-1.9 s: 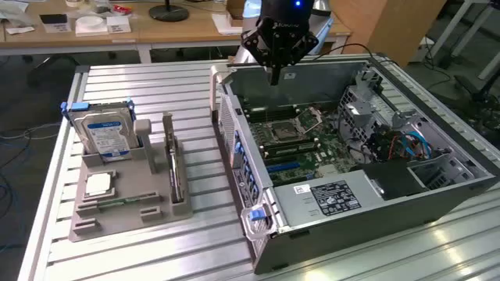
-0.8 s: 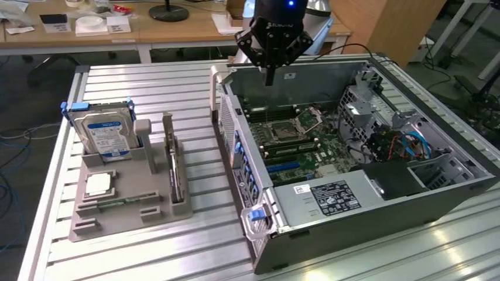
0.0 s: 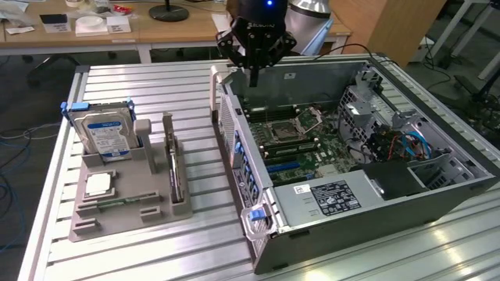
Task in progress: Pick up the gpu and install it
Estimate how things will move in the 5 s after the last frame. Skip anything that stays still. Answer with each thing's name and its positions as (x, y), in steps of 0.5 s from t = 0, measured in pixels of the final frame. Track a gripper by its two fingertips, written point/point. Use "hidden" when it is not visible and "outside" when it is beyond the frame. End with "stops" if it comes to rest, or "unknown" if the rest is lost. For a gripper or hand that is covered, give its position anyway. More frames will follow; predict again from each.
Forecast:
gripper: (252, 84)/(252, 84) (245, 85)/(244, 85) (238, 86)/(237, 86) (227, 87)/(226, 87) (220, 89)/(220, 89) (211, 91)/(211, 91) (203, 93)/(203, 93) (198, 94)/(198, 94) (193, 96)/(193, 96) (185, 97)/(185, 97) (176, 99)/(175, 99)

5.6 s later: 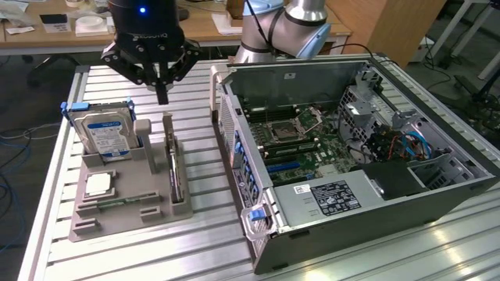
gripper: (164, 101)/(164, 101) (154, 103)/(154, 103) (151, 103)/(151, 103) (151, 103)/(151, 103) (151, 103)/(151, 103) (155, 103)/(147, 104) (163, 101)/(138, 104) (167, 101)/(134, 104) (170, 105)/(134, 108) (171, 111)/(135, 114) (171, 116)/(136, 119)

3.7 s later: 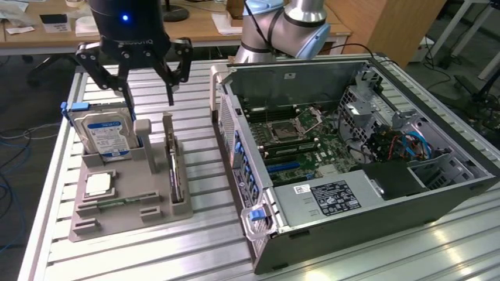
gripper: (169, 102)/(133, 106) (170, 107)/(134, 110) (171, 113)/(135, 117) (172, 117)/(137, 121) (173, 121)/(138, 125) (173, 124)/(140, 129) (174, 128)/(141, 133) (175, 132)/(142, 137) (176, 135)/(143, 140) (178, 139)/(147, 144) (180, 144)/(149, 149)

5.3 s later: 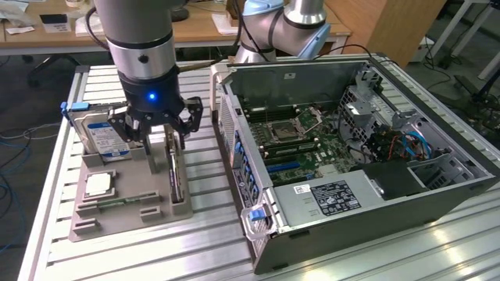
gripper: (181, 146)/(149, 151) (181, 149)/(151, 154) (184, 152)/(149, 157) (186, 153)/(149, 159) (186, 156)/(150, 163) (187, 159)/(150, 166) (187, 162)/(151, 168) (187, 165)/(152, 171) (188, 167)/(153, 173) stops

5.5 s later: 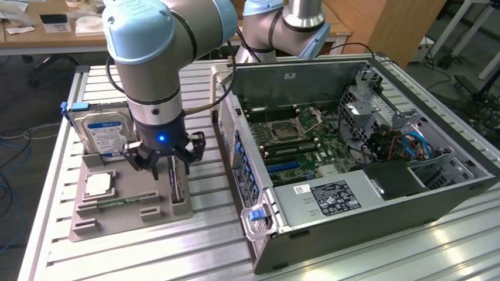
gripper: (188, 171)/(154, 177) (184, 173)/(160, 177) (184, 173)/(161, 177) (183, 174)/(163, 177) (181, 174)/(165, 177) (181, 174)/(165, 177) (179, 175)/(168, 177) stops

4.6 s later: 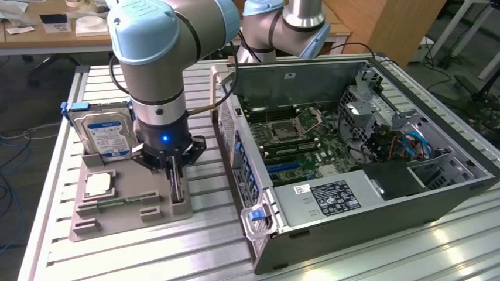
slim graphics card: (173, 161) (172, 157) (171, 153) (170, 149) (169, 145) (168, 139) (166, 133) (165, 126) (163, 119) (161, 109) (158, 98)
gripper: (179, 175)/(170, 177) (179, 175)/(170, 176) (179, 170)/(169, 172) (178, 164)/(168, 165) (177, 157)/(167, 159) (174, 155)/(164, 156) (173, 148)/(162, 150) (172, 140)/(161, 141) (170, 131)/(159, 132) (169, 122)/(157, 123) (167, 111)/(155, 112)

